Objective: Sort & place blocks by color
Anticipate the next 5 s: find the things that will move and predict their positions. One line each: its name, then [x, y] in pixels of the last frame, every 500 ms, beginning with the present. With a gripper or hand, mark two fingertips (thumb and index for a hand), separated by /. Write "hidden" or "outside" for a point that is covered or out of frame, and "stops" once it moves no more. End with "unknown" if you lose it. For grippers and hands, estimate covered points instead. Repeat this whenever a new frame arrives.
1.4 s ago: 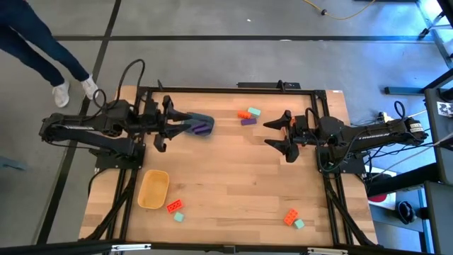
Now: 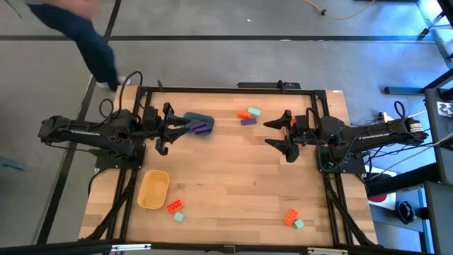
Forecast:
hand on the left: [96, 11]/[91, 18] [108, 14]/[104, 20] [120, 17]/[118, 23] [132, 20]/[131, 25] [135, 15]/[132, 21] outside outside outside [200, 4]/[193, 4] outside outside
hand on the right: outside outside outside [213, 1]/[215, 3] [222, 8]/[225, 12] [217, 13]/[219, 17] [208, 18]/[211, 22] [215, 13]/[217, 18] [227, 3]/[229, 6] outside outside
robot's right gripper: [265, 140]/[264, 124] [265, 140]/[264, 124] [265, 140]/[264, 124] [265, 139]/[264, 124] [264, 137]/[264, 122] [264, 137]/[264, 122] [265, 137]/[264, 123] [265, 138]/[263, 125] [265, 138]/[263, 125] [265, 138]/[263, 125] [254, 147]/[256, 133]

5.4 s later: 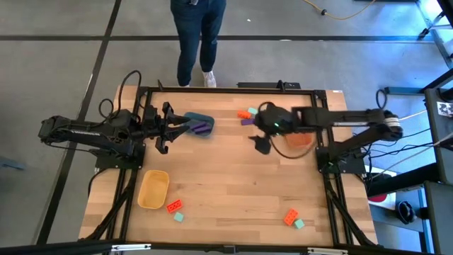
purple block: [248, 122] [248, 122] [248, 122] [248, 122] [247, 125] [245, 132] [243, 139] [239, 132] [239, 129] [239, 134] [240, 134]
hand on the right: outside outside [228, 1]/[231, 5] [209, 16]/[211, 21] [167, 25]/[170, 30] [109, 33]/[115, 36] [51, 40]/[59, 42] outside outside outside outside
robot's left gripper: [190, 119]/[190, 126] [191, 119]/[190, 126] [190, 118]/[190, 125] [190, 118]/[190, 125] [190, 118]/[190, 125] [190, 118]/[190, 125] [191, 118]/[190, 125] [193, 118]/[192, 125] [215, 122]/[216, 132] [237, 123]/[238, 135] [239, 130]/[238, 142]
robot's right gripper: [249, 137]/[254, 123] [248, 133]/[252, 120] [249, 129]/[255, 117] [248, 131]/[253, 120] [250, 132]/[252, 129] [262, 151]/[263, 147] [244, 145]/[245, 141] [239, 139]/[240, 135] [238, 135]/[239, 131] [238, 139]/[238, 135] [238, 142]/[238, 137]

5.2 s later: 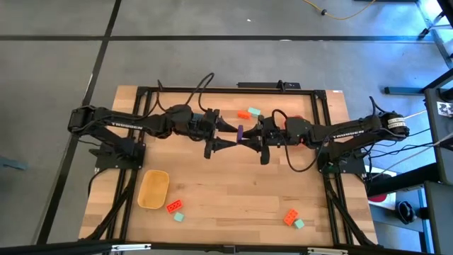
purple block: [240, 134] [240, 134] [241, 133] [241, 132] [241, 132] [241, 131] [221, 124] [202, 119] [191, 120] [199, 111] [200, 123]
robot's left gripper: [238, 131]/[237, 143] [234, 132]/[231, 143] [235, 124]/[235, 135] [238, 121]/[239, 132] [250, 127]/[251, 138] [248, 127]/[248, 131] [239, 120]/[239, 124] [206, 118]/[206, 121] [197, 120]/[197, 123] [203, 110]/[205, 113] [204, 123]/[206, 125]
robot's right gripper: [238, 141]/[238, 136] [238, 141]/[238, 136] [239, 138]/[239, 134] [239, 139]/[239, 134] [239, 139]/[239, 134] [239, 138]/[239, 134] [248, 143]/[248, 130] [263, 131]/[265, 118] stops

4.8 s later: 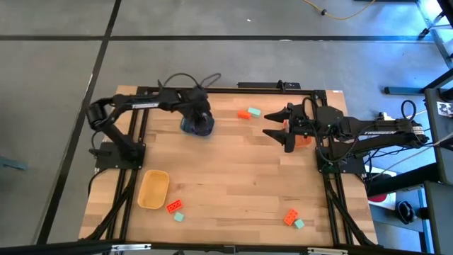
robot's left gripper: [205, 123]/[206, 126] [202, 122]/[204, 125] [201, 119]/[205, 125] [208, 104]/[212, 111] [211, 111]/[212, 121] [212, 119]/[212, 128] [212, 116]/[211, 126] stops

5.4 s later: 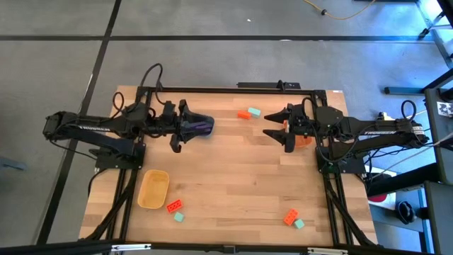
orange studded brick: [290, 217] [290, 217] [290, 217] [290, 217] [289, 217] [286, 217] [286, 217] hidden [263, 170] [237, 130] [236, 128]
robot's left gripper: [207, 119]/[205, 129] [190, 113]/[188, 123] [188, 112]/[186, 122] [186, 111]/[183, 121] [185, 110]/[182, 120] [184, 110]/[182, 120] [184, 109]/[182, 118] [184, 108]/[182, 118] [183, 107]/[181, 116] [194, 116]/[193, 124] [196, 117]/[196, 125]
robot's right gripper: [263, 131]/[265, 118] [270, 162]/[273, 155] [293, 209]/[308, 208] [284, 217]/[300, 217] [278, 211]/[293, 211] [281, 210]/[296, 210] [277, 217]/[291, 216] [282, 213]/[288, 211] [258, 171]/[260, 167] [236, 130]/[235, 125] [235, 130]/[234, 125]

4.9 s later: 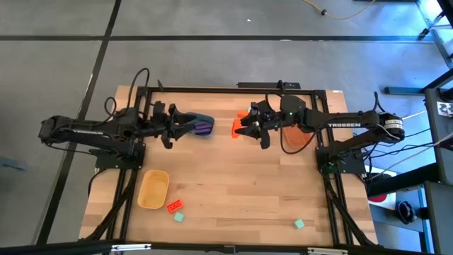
orange studded brick: [236, 128] [236, 128] [237, 128] [239, 126] [256, 119] [277, 111] [291, 125] [294, 133] stops
robot's left gripper: [196, 117]/[196, 125] [196, 117]/[196, 125] [196, 117]/[196, 125] [197, 119]/[196, 127] [199, 121]/[199, 121] [202, 118]/[202, 118] stops
robot's right gripper: [235, 130]/[234, 125] [235, 130]/[234, 125] [235, 130]/[234, 125] [238, 129]/[237, 123] [243, 127]/[243, 121] [273, 109]/[276, 104] [292, 131]/[297, 128] [294, 135]/[299, 133] [290, 137]/[302, 133] [287, 121]/[299, 115] [273, 114]/[272, 100]

